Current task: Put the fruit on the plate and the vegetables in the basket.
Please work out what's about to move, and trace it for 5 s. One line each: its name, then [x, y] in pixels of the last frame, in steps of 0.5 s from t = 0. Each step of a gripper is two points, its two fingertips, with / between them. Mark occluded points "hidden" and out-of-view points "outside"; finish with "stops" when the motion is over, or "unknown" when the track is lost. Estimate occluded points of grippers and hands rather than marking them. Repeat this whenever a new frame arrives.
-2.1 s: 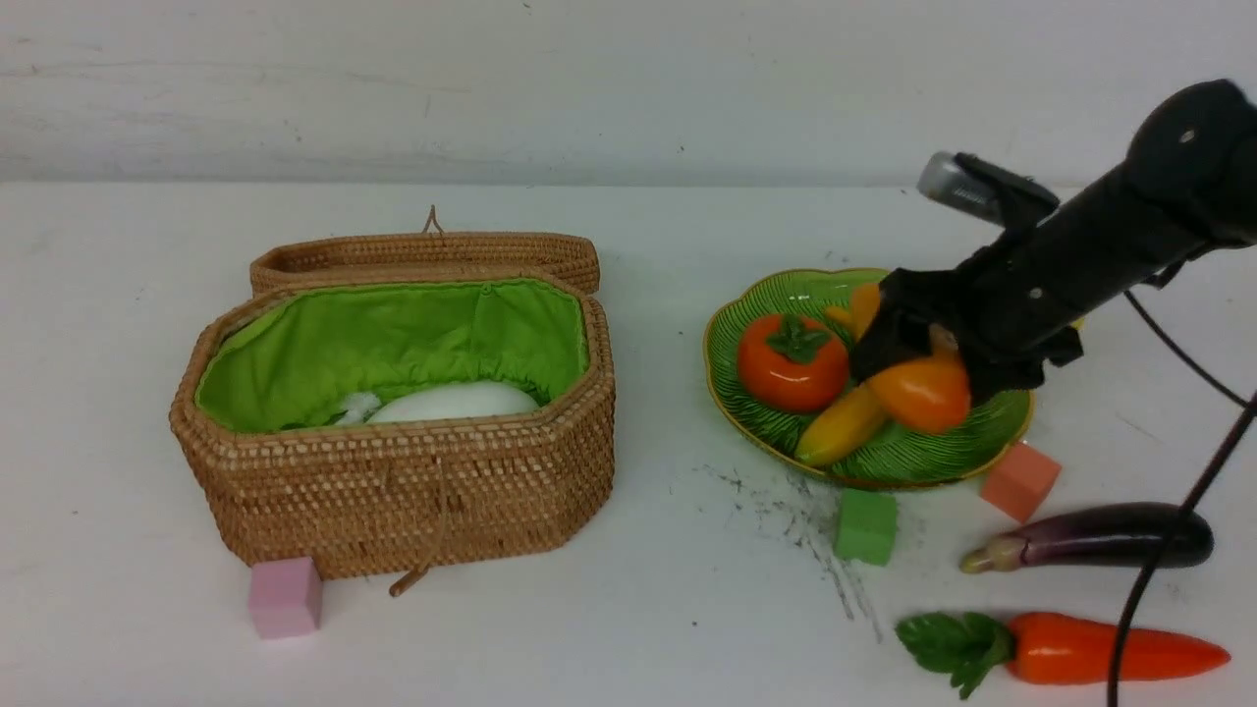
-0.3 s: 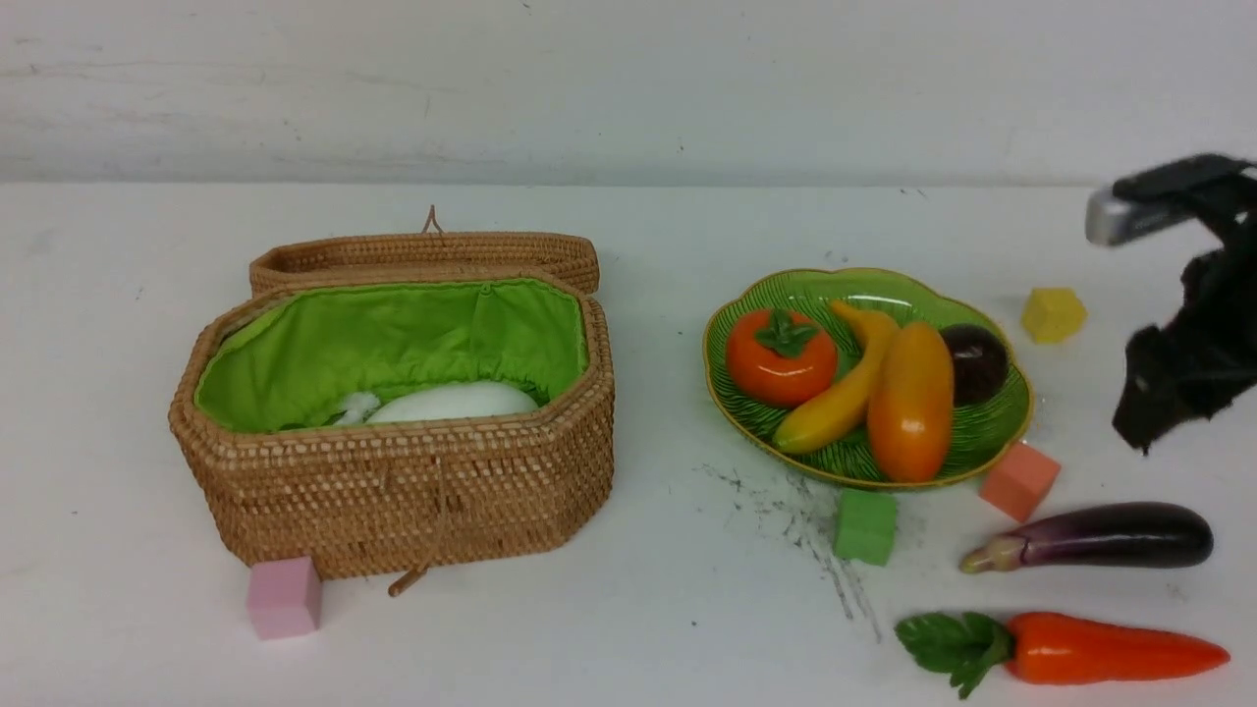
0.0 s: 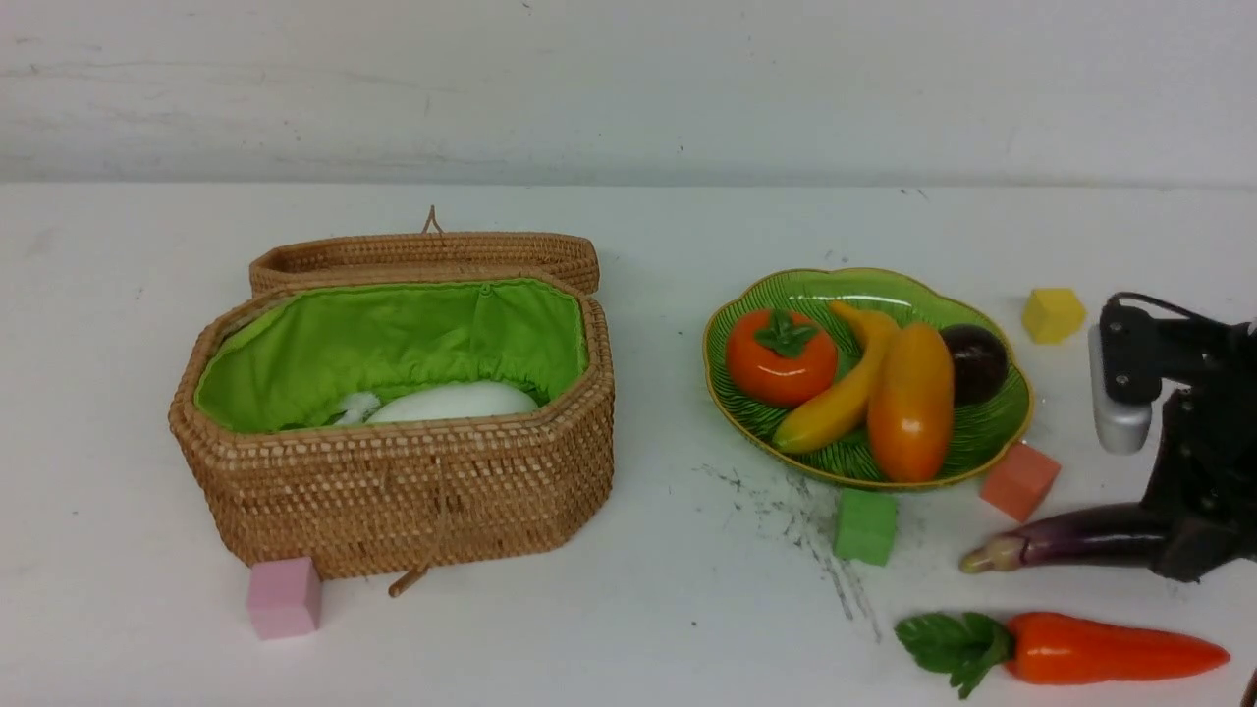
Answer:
purple eggplant: [1096, 538] [1096, 538] [1092, 560] [1084, 375] [678, 163] [432, 187] hidden hidden hidden hidden hidden
orange carrot with green leaves: [1061, 650] [1061, 650] [1061, 650] [1061, 650] [1061, 650] [1061, 650] [1061, 650] [1061, 650] [972, 558] [781, 360] [521, 280]
robot's right gripper: [1161, 570]/[1148, 510] [1139, 569]/[1118, 509] [1132, 608]/[1111, 558] [1109, 439]/[1110, 380] [650, 234]/[676, 187] [415, 253]/[451, 216] [547, 219]/[603, 144] [1087, 550]/[1088, 457] [1051, 701]/[1049, 607] [865, 505]/[869, 450] [338, 260]/[359, 209]

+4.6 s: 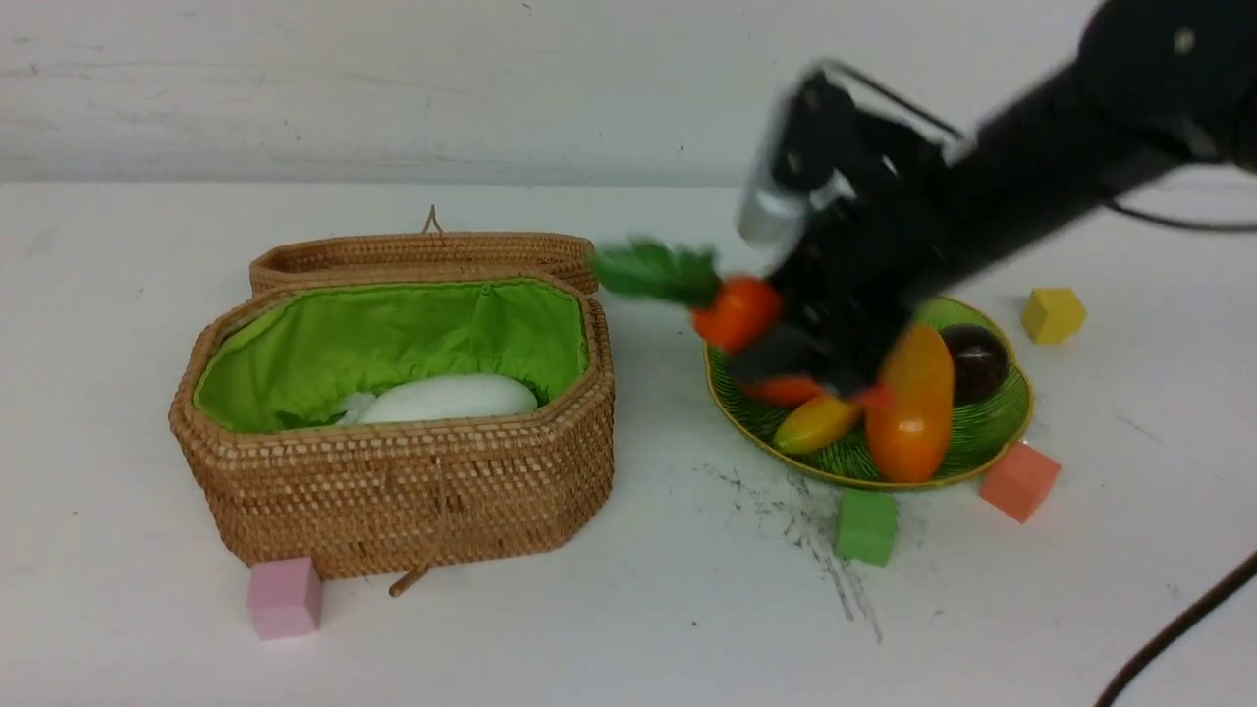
orange carrot with green leaves: [742, 320] [466, 269] [392, 382] [387, 412] stops
robot's right gripper: [706, 358]/[717, 302] [367, 296]/[389, 249] [393, 310]/[439, 234] [1000, 32]/[1029, 7] outside outside outside outside outside stops

